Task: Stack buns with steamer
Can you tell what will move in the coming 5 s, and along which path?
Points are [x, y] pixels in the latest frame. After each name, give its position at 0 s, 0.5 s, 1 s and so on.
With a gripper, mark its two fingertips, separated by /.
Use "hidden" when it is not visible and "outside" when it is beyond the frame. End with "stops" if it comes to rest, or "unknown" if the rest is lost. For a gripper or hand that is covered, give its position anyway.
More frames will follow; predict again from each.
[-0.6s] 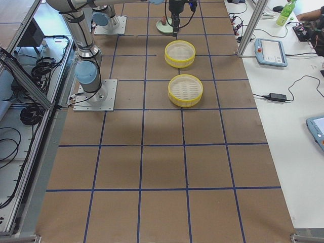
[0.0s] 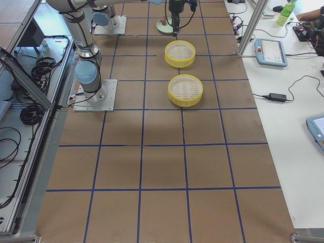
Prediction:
yellow steamer tray with slatted base: [185, 91] [185, 91] [185, 91] [185, 91] [185, 91] [186, 89] [188, 84] [190, 80] [189, 66] [187, 50] [185, 44]
white bun: hidden hidden hidden [174, 25] [174, 25] [174, 25] hidden hidden hidden [171, 52] hidden
right gripper: [175, 36]/[175, 33] [180, 56]/[180, 53] [185, 75]/[186, 72] [190, 93]/[190, 90] [188, 101]/[189, 98] [189, 103]/[189, 101] [190, 98]/[191, 96] [192, 93]/[192, 91] [189, 77]/[189, 75] [185, 60]/[185, 58] [182, 54]/[182, 52]
left gripper: [174, 23]/[174, 20] [173, 23]/[174, 20] [173, 24]/[174, 20] [173, 24]/[174, 20] [174, 23]/[174, 20] [175, 26]/[175, 23] [177, 33]/[177, 30] [178, 39]/[178, 36] [176, 36]/[176, 33] [173, 31]/[173, 28] [170, 27]/[170, 24]

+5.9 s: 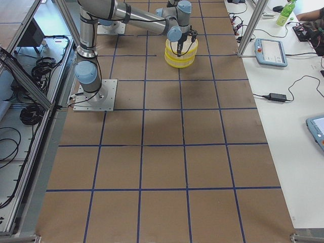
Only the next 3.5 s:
right gripper: [179, 57]/[179, 55] [179, 57]/[179, 54] [179, 57]/[179, 54] [179, 56]/[179, 52] [178, 49]/[178, 45] [176, 42]/[176, 39] [175, 37]/[175, 34] [175, 36]/[175, 33]
left gripper: [167, 22]/[167, 19] [171, 27]/[171, 24] [174, 31]/[174, 28] [177, 34]/[177, 31] [176, 30]/[176, 27] [175, 26]/[175, 23] [175, 23]/[175, 20] [174, 23]/[174, 20]

